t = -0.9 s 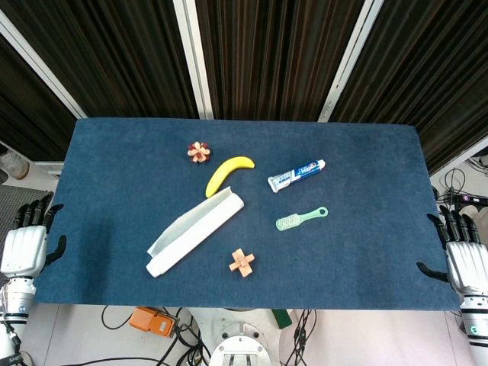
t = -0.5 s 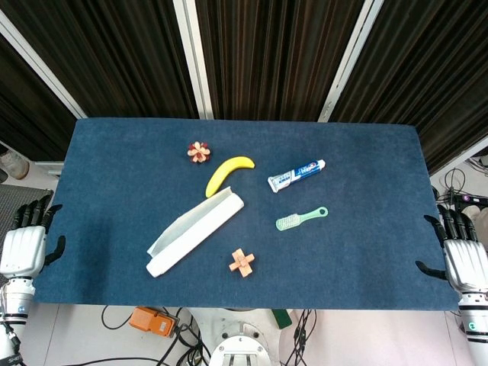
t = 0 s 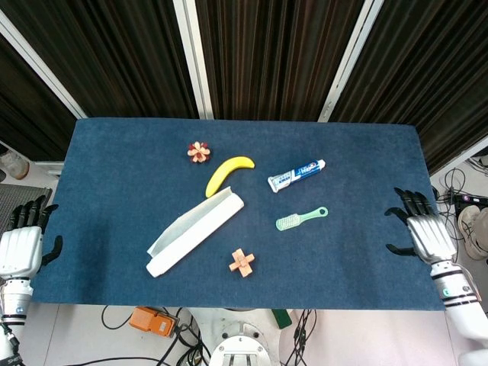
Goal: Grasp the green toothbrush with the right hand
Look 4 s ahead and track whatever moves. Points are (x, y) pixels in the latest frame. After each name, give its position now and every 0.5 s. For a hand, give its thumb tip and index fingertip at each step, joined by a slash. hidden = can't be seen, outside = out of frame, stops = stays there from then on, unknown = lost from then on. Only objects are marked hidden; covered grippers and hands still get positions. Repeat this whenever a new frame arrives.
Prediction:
green toothbrush: (301, 219) (301, 219) (301, 219) (301, 219) (300, 218) (300, 218) (301, 216) (301, 213) (287, 186)
right robot hand: (387, 246)/(385, 213) (329, 228)/(322, 212) (319, 223)/(315, 210) (310, 220)/(309, 210) (305, 219)/(305, 212) (306, 219)/(307, 212) (308, 218)/(308, 210) (308, 215)/(308, 207) (294, 188)/(293, 179)

